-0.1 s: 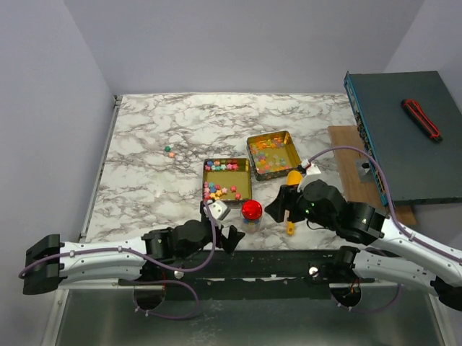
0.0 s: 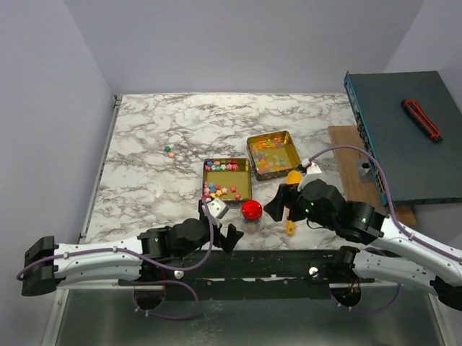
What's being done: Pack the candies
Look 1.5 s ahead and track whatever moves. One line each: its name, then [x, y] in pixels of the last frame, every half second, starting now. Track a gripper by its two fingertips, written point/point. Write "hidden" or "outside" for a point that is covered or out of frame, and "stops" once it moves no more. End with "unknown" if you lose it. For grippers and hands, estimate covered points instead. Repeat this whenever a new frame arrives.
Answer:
robot's left gripper: [224, 215]/[243, 232] [214, 200]/[237, 218] [190, 165]/[217, 177] [173, 148]/[200, 154]
robot's right gripper: [265, 206]/[284, 204] [264, 193]/[288, 189] [258, 171]/[284, 164] [284, 133]/[311, 132]

